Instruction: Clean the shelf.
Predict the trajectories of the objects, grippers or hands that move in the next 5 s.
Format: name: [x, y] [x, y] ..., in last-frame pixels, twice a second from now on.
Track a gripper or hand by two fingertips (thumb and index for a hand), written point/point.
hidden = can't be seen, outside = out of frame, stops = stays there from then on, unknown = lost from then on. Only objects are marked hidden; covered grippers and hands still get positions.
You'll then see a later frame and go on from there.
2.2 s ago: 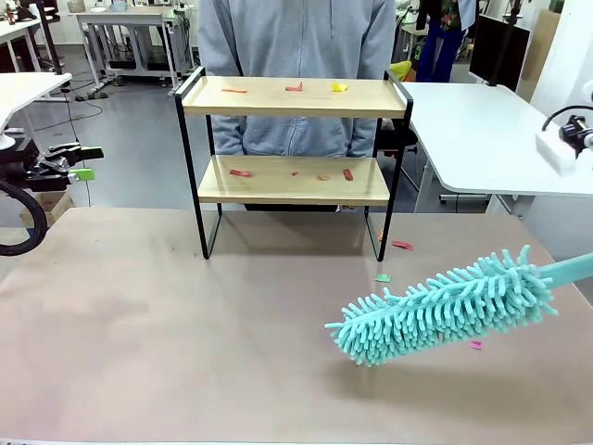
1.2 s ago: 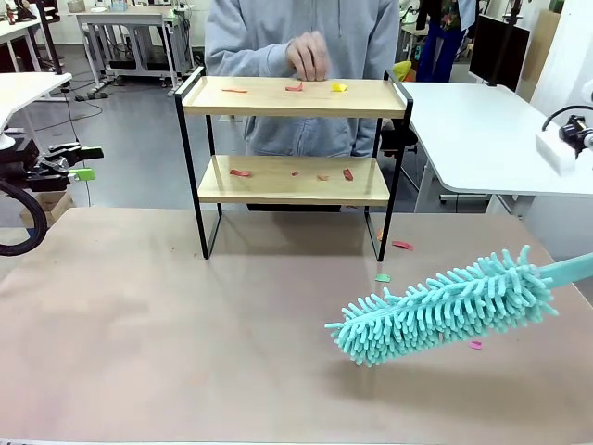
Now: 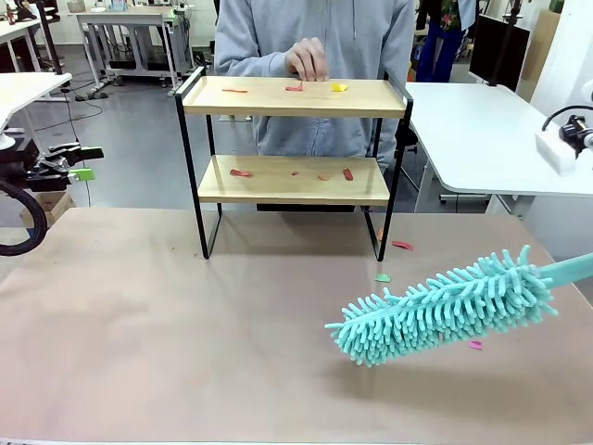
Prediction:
turquoise microfiber duster: [466, 306] [437, 247] [346, 130] [268, 34] [251, 27] [240, 27] [225, 35] [212, 45] [198, 55] [190, 68] [191, 75]
robot's right gripper: outside [591, 217]/outside [487, 108]/[485, 111] [332, 35]/[323, 34] [310, 37]/[300, 35] [289, 37]/[279, 35] [231, 50]/[221, 48] [196, 60]/[187, 58] [177, 71]/[167, 69] [175, 94]/[166, 93] [179, 106]/[171, 105]

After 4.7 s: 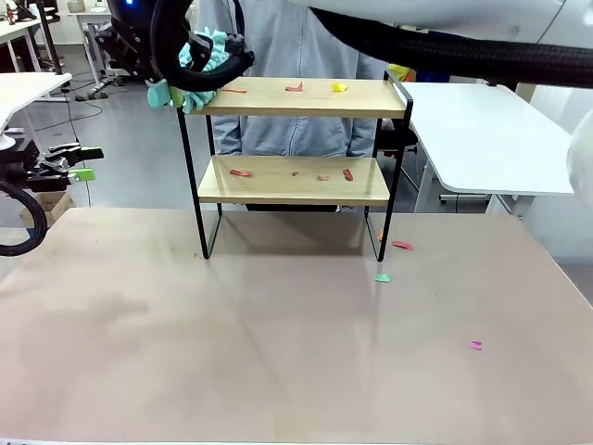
turquoise microfiber duster: [190, 74] [191, 75] [198, 76] [239, 83] [311, 90] [367, 85] [390, 83] [397, 75] [419, 44] [412, 36] [361, 87]
thin orange paper strip: [234, 91] [234, 91] [239, 90] [258, 89] hidden hidden hidden hidden [396, 97] [396, 97] hidden
curled red paper scrap: [294, 88] [294, 88] [294, 88] [301, 89] [330, 93] hidden [381, 226] stops
yellow paper scrap: [339, 87] [339, 87] [339, 87] [339, 87] hidden [388, 183] [368, 224] [361, 237] stops
robot's right gripper: [176, 103]/[168, 101] [179, 106]/[171, 105] [182, 106]/[173, 105] [231, 104]/[224, 102] [314, 122]/[306, 120] [394, 130]/[387, 127] [396, 129]/[388, 126] [408, 108]/[400, 105] [446, 65]/[438, 61] [457, 46]/[449, 41] [451, 110]/[446, 108]

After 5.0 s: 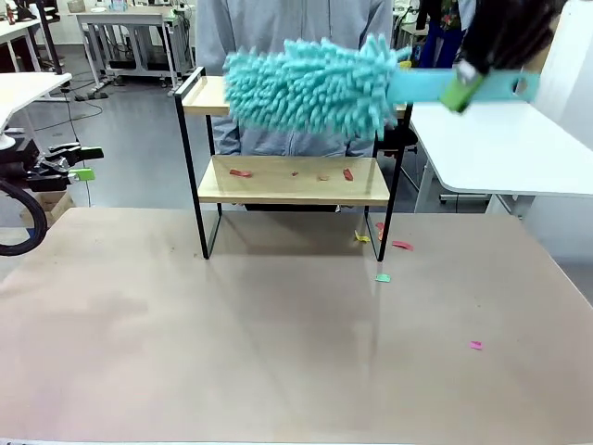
turquoise microfiber duster: [361, 87] [380, 210] [422, 291] [432, 299] [430, 301] [430, 301] [430, 301] [430, 301] [430, 301] [422, 295] [366, 252]
human hand: outside outside outside outside outside outside [289, 146]/[284, 157] [290, 145]/[284, 159] [290, 145]/[284, 159] [289, 146]/[284, 158] [278, 149]/[273, 159]
robot's right gripper: [451, 110]/[446, 108] [486, 213]/[484, 217] [525, 294]/[525, 298] [540, 314]/[540, 319] [538, 316]/[538, 320] [538, 316]/[538, 320] [538, 316]/[538, 320] [538, 316]/[538, 320] [538, 316]/[538, 320] [536, 315]/[536, 319] [451, 277]/[447, 279]

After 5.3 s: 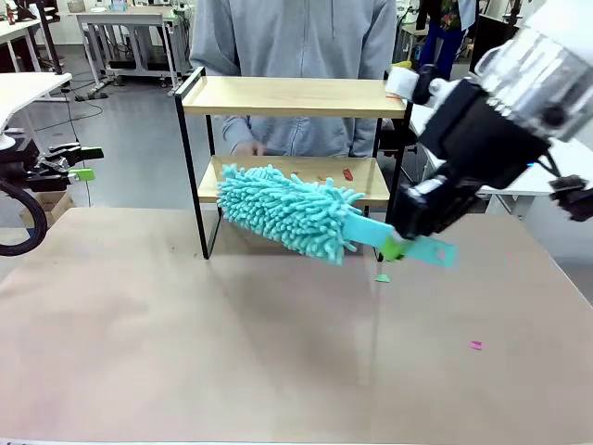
turquoise microfiber duster: [320, 218] [297, 203] [275, 189] [258, 167] [241, 158] [222, 151] [215, 156] [214, 172] [216, 173] [273, 174] [331, 175]
short red paper scrap: [347, 174] hidden hidden hidden hidden [347, 174] [347, 174] [347, 174] [347, 174] [372, 197] [397, 221]
robot's right gripper: [389, 255]/[383, 256] [361, 249]/[353, 249] [319, 231]/[311, 231] [278, 209]/[269, 207] [247, 195]/[238, 193] [217, 187]/[209, 185] [205, 195]/[198, 194] [205, 213]/[198, 212] [207, 214]/[200, 212] [254, 216]/[248, 214] [336, 225]/[329, 223]

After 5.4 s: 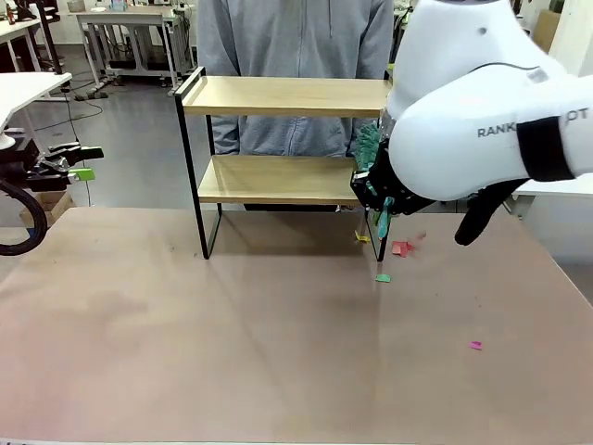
turquoise microfiber duster: [377, 176] [370, 171] [362, 166] [355, 161] [372, 229] [430, 297] [461, 323] [465, 326] [470, 330] [467, 313] [444, 246]
short red paper scrap: [417, 239] [416, 246] [416, 253] [415, 260] hidden [415, 260] [415, 260] [415, 260] [415, 260] [415, 260] hidden
robot's left gripper: [95, 175]/[104, 154] [95, 175]/[104, 154] [95, 175]/[104, 154] [95, 175]/[104, 154] [95, 175]/[104, 154] [95, 175]/[104, 154] [95, 175]/[104, 154] [95, 175]/[104, 154] [95, 175]/[104, 154] [108, 176]/[117, 154] [153, 196]/[159, 171]
robot's right gripper: [382, 224]/[375, 222] [384, 226]/[377, 225] [389, 205]/[382, 203] [399, 198]/[392, 197] [450, 258]/[447, 260] [562, 308]/[563, 313] outside outside outside outside [562, 236]/[565, 241]

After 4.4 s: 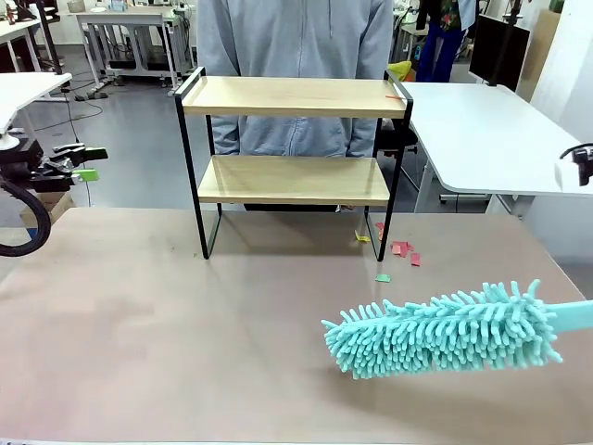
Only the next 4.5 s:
turquoise microfiber duster: [470, 330] [451, 254] [414, 214] [398, 194] [392, 194] stops
robot's left gripper: [100, 176]/[109, 154] [142, 188]/[149, 165] [183, 208]/[181, 182] [208, 215]/[203, 190] [202, 212]/[197, 188] [216, 206]/[217, 179] [236, 208]/[241, 182] [268, 215]/[273, 190] [299, 217]/[304, 192] [318, 214]/[323, 194]
robot's right gripper: outside [574, 250]/[577, 255] [516, 201]/[519, 206] [487, 196]/[490, 201] stops

